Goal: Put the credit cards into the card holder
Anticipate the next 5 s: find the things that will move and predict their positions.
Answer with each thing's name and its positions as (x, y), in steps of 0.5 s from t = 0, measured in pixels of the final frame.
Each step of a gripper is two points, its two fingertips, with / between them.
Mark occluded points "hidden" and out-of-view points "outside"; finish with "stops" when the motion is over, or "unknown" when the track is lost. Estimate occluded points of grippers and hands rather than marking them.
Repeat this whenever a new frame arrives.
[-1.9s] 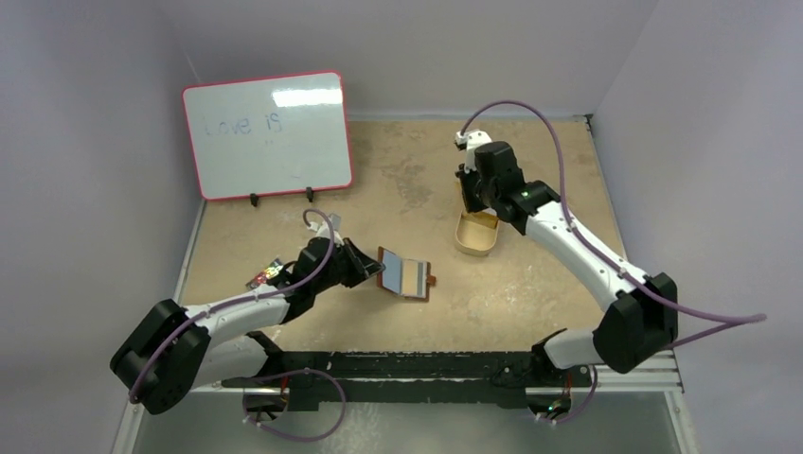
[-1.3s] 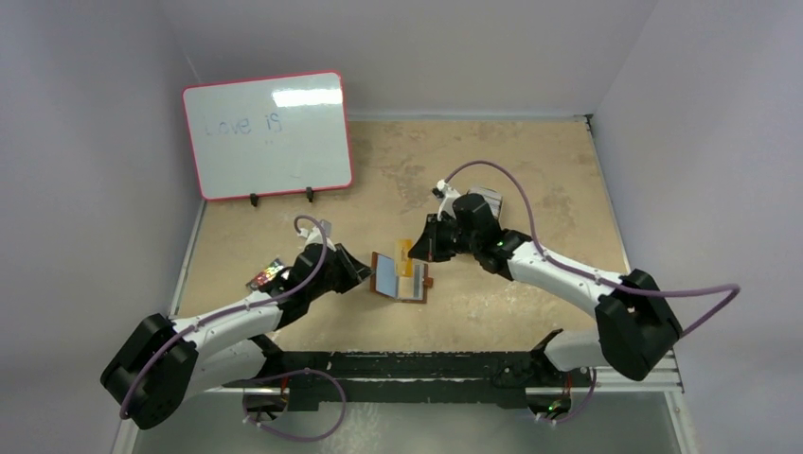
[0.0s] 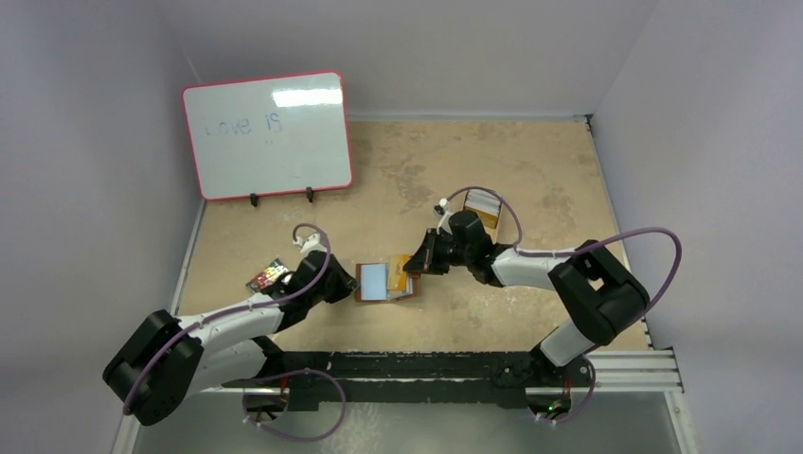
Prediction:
gold credit card: (399, 273) (398, 276) (396, 280) (393, 282) (389, 283) (390, 282) (386, 282) (381, 282) (386, 284) stops
robot's right gripper: (404, 267)/(404, 267) (403, 270)/(403, 270) (402, 276)/(402, 276) (398, 277)/(398, 277) (392, 277)/(393, 277) (395, 273)/(404, 275) (387, 277)/(396, 279) (382, 281)/(387, 282) (385, 266)/(394, 265) (431, 209)/(445, 203) (470, 208)/(483, 197)

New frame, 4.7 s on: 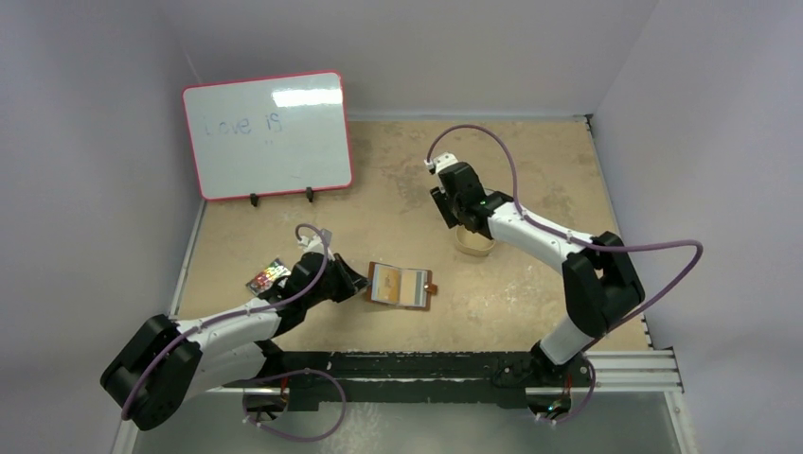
robot's left gripper: (369, 281)/(369, 281) (369, 282)/(370, 282) (369, 282)/(370, 282) (369, 282)/(370, 281) (369, 282)/(370, 281) (370, 281)/(371, 280) (370, 281)/(371, 280) (371, 281)/(371, 280) (364, 283)/(368, 281) (358, 258)/(366, 253) (376, 237)/(387, 233)
robot's right gripper: (453, 212)/(466, 204) (475, 211)/(486, 199) (477, 208)/(488, 196) (477, 210)/(488, 197) (481, 208)/(489, 199) (484, 205)/(487, 201) (485, 203)/(486, 203) (486, 202)/(486, 202) (479, 198)/(479, 198) (466, 188)/(466, 188) (423, 216)/(423, 216)

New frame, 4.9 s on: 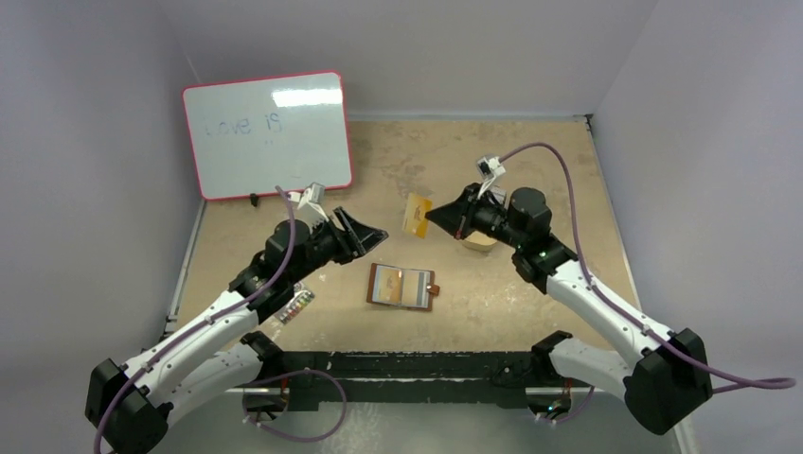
gold credit card: (418, 216) (397, 233) (390, 243) (389, 281) (394, 287) stops
robot's left gripper: (373, 237)/(386, 233) (390, 230)/(394, 230) (386, 237)/(387, 237) (385, 275)/(386, 275) (393, 281)/(393, 281) (390, 285)/(390, 285) (387, 285)/(388, 285) (390, 277)/(390, 277) stops
robot's right gripper: (426, 212)/(426, 212) (407, 229)/(407, 229) (412, 235)/(418, 233) (418, 268)/(429, 268) (420, 284)/(429, 283) stops

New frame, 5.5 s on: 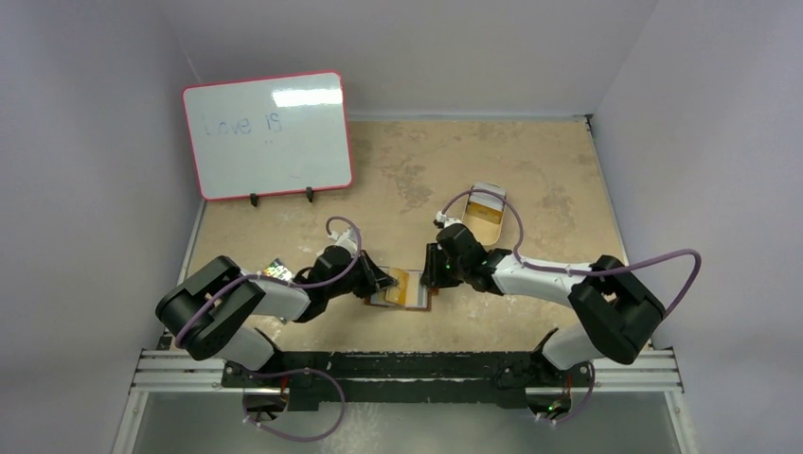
robot's right gripper: (422, 280)/(431, 279) (424, 280)/(433, 280) (427, 283)/(435, 283) (429, 285)/(436, 285) (428, 285)/(435, 285) (428, 285)/(435, 285) (428, 284)/(435, 284) (427, 284)/(434, 284) (428, 286)/(437, 286) (425, 293)/(432, 293) (420, 295)/(425, 295)

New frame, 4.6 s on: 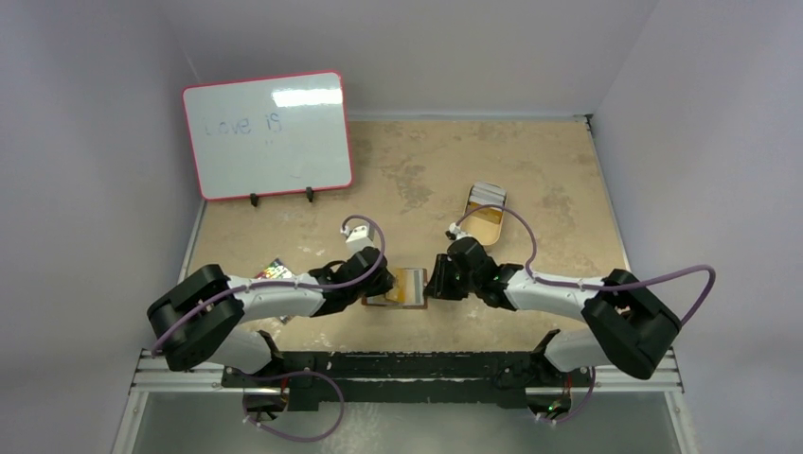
robot's right gripper: (424, 293)/(430, 293) (420, 295)/(425, 295) (418, 297)/(421, 297) (418, 298)/(422, 298) (419, 299)/(423, 299) (419, 299)/(423, 299) (420, 297)/(425, 297) (428, 284)/(433, 284) (427, 281)/(433, 281) stops

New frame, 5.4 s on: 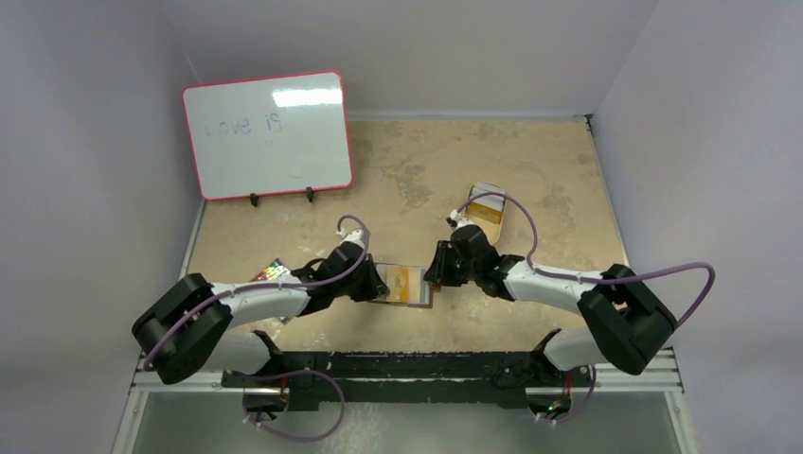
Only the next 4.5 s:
gold credit card: (398, 285) (403, 285) (408, 285) (407, 285) (411, 287) stops
robot's left gripper: (387, 290)/(388, 290) (392, 288)/(393, 288) (396, 287)/(400, 287) (392, 284)/(401, 282) (401, 282)/(409, 280) (403, 283)/(412, 281) (372, 269)/(385, 265) (371, 274)/(385, 270) (372, 276)/(386, 271) (378, 277)/(392, 273)

